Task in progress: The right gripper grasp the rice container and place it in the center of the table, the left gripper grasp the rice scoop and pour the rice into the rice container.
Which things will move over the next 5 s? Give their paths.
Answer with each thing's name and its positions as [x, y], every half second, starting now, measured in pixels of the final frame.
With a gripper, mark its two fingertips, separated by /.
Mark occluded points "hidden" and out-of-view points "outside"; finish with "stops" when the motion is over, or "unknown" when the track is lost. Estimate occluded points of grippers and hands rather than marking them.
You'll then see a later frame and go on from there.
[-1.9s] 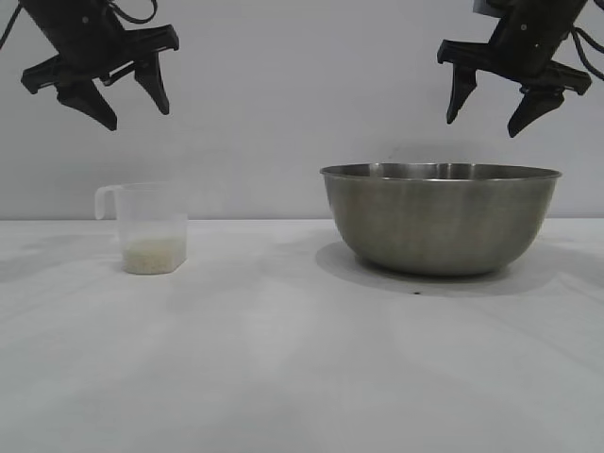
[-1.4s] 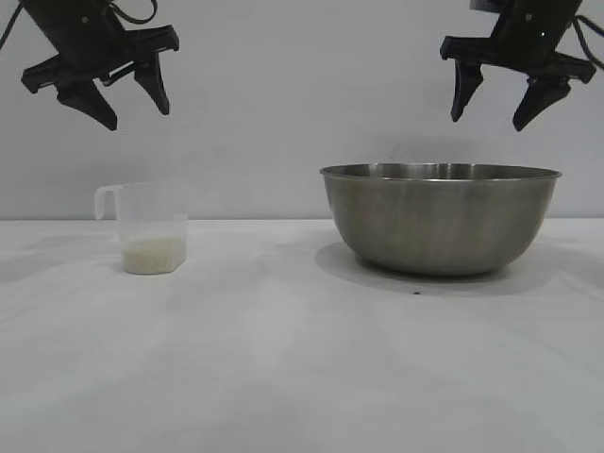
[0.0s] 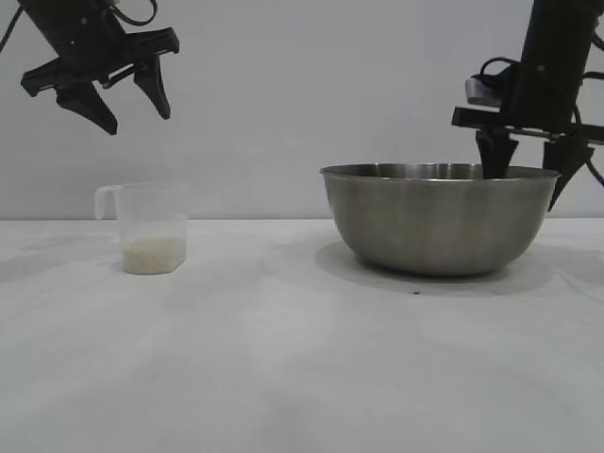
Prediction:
stainless steel bowl: [441, 219] [424, 217] [376, 218] [329, 224] stops
right gripper: [493, 200]/[548, 210] [509, 203]/[522, 207] [470, 200]/[482, 203] [417, 199]/[448, 204] [416, 160]/[479, 167] [446, 72]/[515, 74] outside outside outside outside outside

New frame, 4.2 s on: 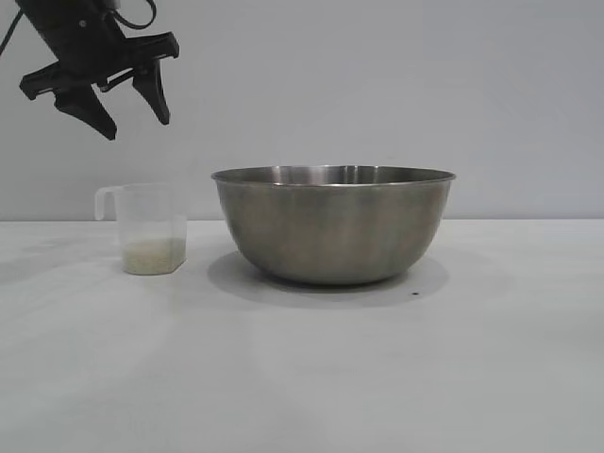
left gripper: [112, 139]/[166, 124] [112, 139]/[166, 124] [112, 139]/[166, 124] [112, 138]/[166, 123] [97, 116]/[151, 105] [81, 92]/[136, 87] [17, 44]/[82, 33] outside outside outside [36, 180]/[17, 146]

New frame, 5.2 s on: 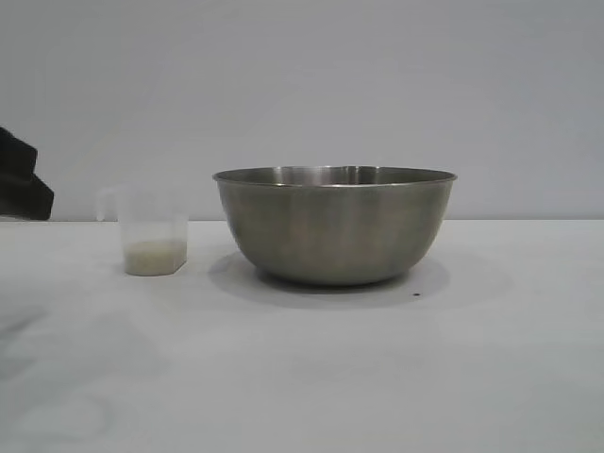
clear plastic measuring cup: [148, 228] [148, 228] [148, 228] [148, 228] [148, 228] [148, 228] [153, 229] [163, 229] [168, 229] [179, 226] [192, 223]
left gripper: [50, 208]/[35, 164] [80, 188]/[72, 156] [105, 182]/[81, 159] [105, 204]/[80, 178] [119, 207]/[89, 181] [133, 211]/[98, 184] [150, 220]/[113, 192] [156, 218]/[125, 189] [156, 221]/[130, 192] [177, 227]/[148, 196] [187, 222]/[163, 189]

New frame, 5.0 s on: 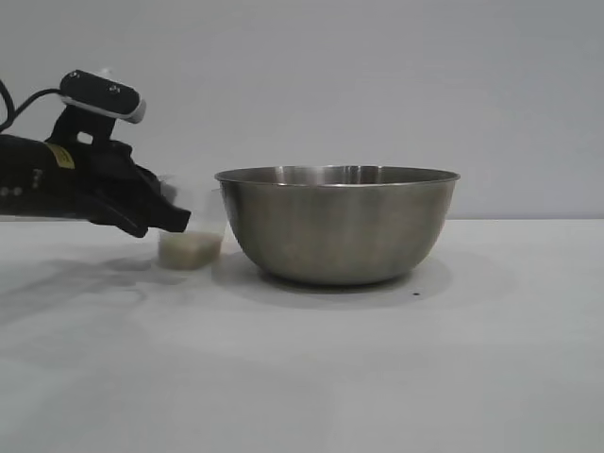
clear plastic measuring cup: [192, 223] [180, 134] [238, 79] [281, 74] [314, 102] [317, 116] [307, 114] [309, 104] [312, 94] [286, 54] [207, 58]
left gripper: [187, 222]/[163, 189] [183, 129]/[159, 98] [229, 85]/[226, 36] [250, 91]/[289, 27] [256, 131]/[349, 54] [245, 131]/[361, 67] [237, 140]/[361, 83] [243, 134]/[361, 71] [252, 124]/[361, 53] [256, 106]/[324, 12] [227, 84]/[212, 26]

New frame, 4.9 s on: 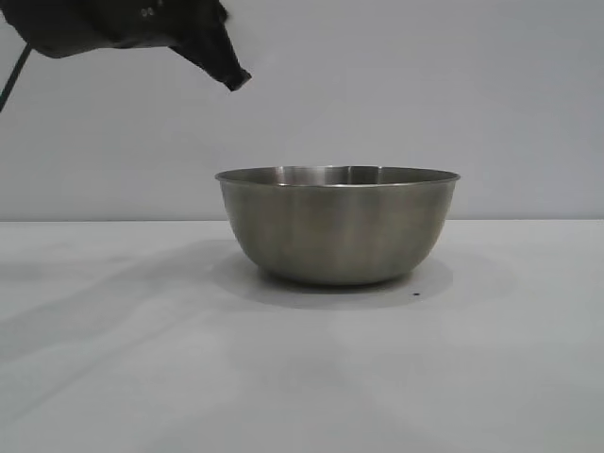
clear plastic measuring cup: [225, 51] [150, 82] [141, 137] [148, 196] [149, 207] [148, 224] stops
left gripper: [242, 84]/[225, 15] [181, 85]/[173, 62] [168, 121]/[155, 112] [172, 174]/[151, 167] [172, 187]/[151, 179] [159, 203]/[124, 187] [110, 239]/[77, 215] [86, 163]/[88, 129] [68, 93]/[59, 26] outside outside

